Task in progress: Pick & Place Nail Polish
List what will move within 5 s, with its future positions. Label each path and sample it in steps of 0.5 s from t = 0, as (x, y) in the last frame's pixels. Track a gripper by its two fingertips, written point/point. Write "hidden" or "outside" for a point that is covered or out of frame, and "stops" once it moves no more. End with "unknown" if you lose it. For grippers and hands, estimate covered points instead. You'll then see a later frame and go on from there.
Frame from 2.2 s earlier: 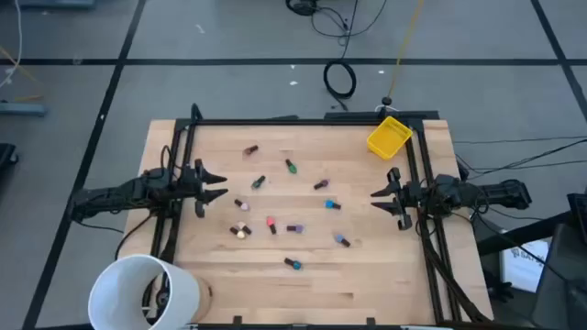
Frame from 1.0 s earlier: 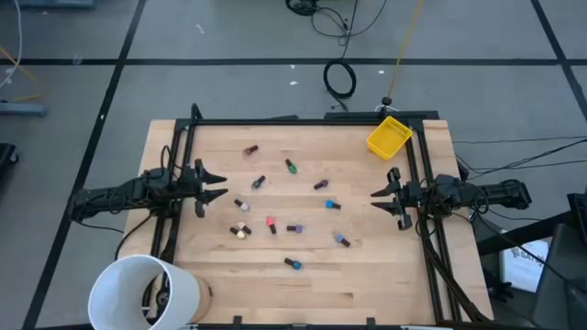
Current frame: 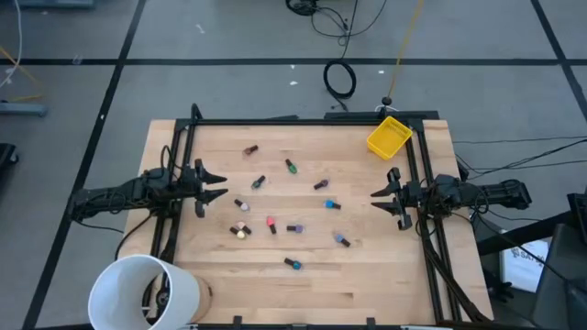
robot's right gripper: (370, 205)/(368, 198) (370, 205)/(368, 198) (370, 205)/(368, 198) (370, 205)/(368, 198) (370, 205)/(368, 198) (370, 204)/(369, 198) (373, 201)/(371, 195) (365, 194)/(365, 187) (351, 205)/(354, 193) (340, 209)/(342, 196) (335, 214)/(337, 202)

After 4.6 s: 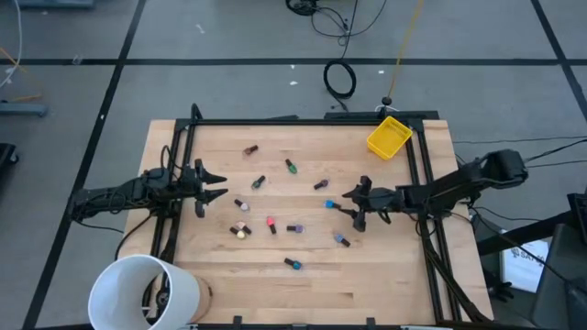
bright blue nail polish bottle: (333, 204) (333, 204) (333, 204) (330, 205) (327, 197) (337, 185) (334, 198) (331, 211) (333, 231) (367, 263) (398, 273)
robot's right gripper: (338, 209)/(341, 197) (335, 214)/(337, 202) (335, 211)/(336, 205) (335, 208)/(335, 206) (333, 198)/(333, 195) (344, 185)/(344, 183) (346, 183)/(346, 182) (333, 201)/(334, 199) (339, 239)/(338, 236) (370, 268)/(367, 266) (405, 273)/(401, 271)

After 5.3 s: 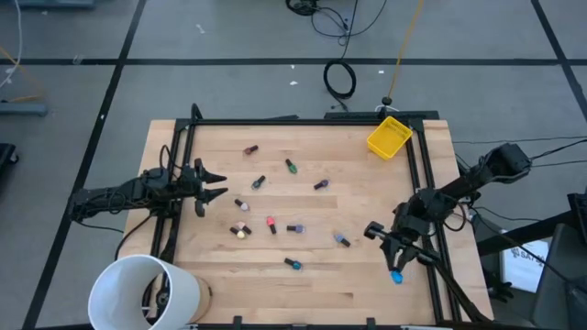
bright blue nail polish bottle: (396, 275) (344, 241) (332, 208) (346, 181) (364, 158) (378, 140) (389, 118) (390, 123) (390, 135) (389, 139) (388, 140)
robot's right gripper: (393, 273)/(389, 271) (338, 239)/(336, 236) (336, 207)/(337, 205) (350, 186)/(351, 183) (370, 163)/(372, 161) (384, 149)/(386, 148) (392, 125)/(395, 124) (393, 130)/(395, 129) (392, 145)/(394, 144) stops

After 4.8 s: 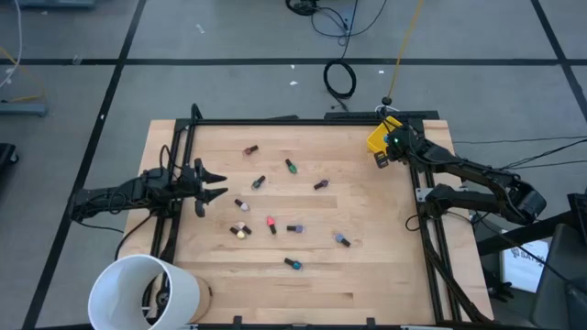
robot's right gripper: (390, 147)/(393, 146) (390, 147)/(393, 146) (388, 146)/(394, 143) (355, 151)/(359, 146) (341, 182)/(342, 175) (342, 228)/(343, 218) (347, 245)/(349, 235) (344, 248)/(346, 239) (343, 247)/(345, 238) (344, 244)/(344, 240) (342, 241)/(343, 238)

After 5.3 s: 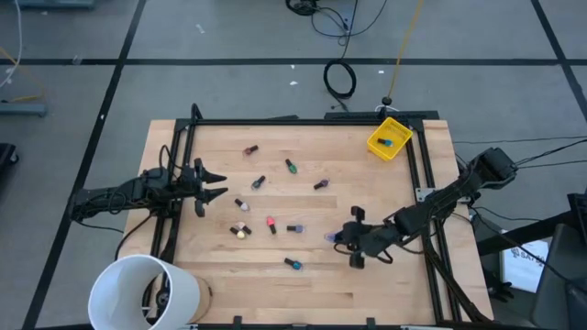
periwinkle nail polish bottle: (333, 238) (330, 254) (372, 298) (352, 271) (332, 244) (318, 217) (323, 193) (325, 174) (322, 170) (316, 177) (313, 191)
robot's right gripper: (334, 240)/(335, 237) (323, 255)/(323, 251) (377, 305)/(373, 302) (383, 311)/(379, 308) (329, 263)/(327, 259) (317, 217)/(317, 213) (327, 189)/(327, 186) (326, 169)/(326, 167) (324, 166)/(325, 164) (315, 178)/(316, 175) (310, 195)/(310, 191)

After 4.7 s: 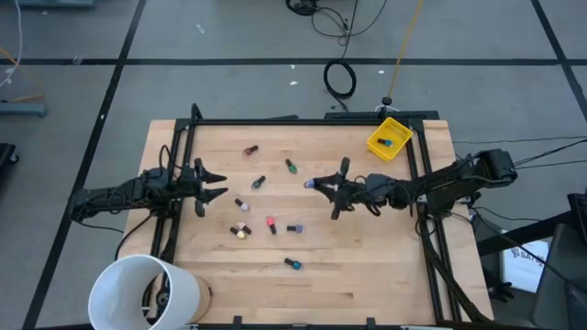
periwinkle nail polish bottle: (312, 183) (314, 196) (331, 179) (348, 162) (364, 146) (379, 135) (388, 132) (387, 137) (387, 142) stops
robot's right gripper: (312, 184)/(312, 181) (313, 198)/(312, 195) (326, 189)/(324, 186) (351, 165)/(352, 162) (361, 147)/(363, 145) (376, 137)/(379, 136) (388, 137)/(390, 136) (385, 145)/(388, 143) (385, 146)/(389, 144) (376, 142)/(383, 138) (344, 167)/(346, 159)

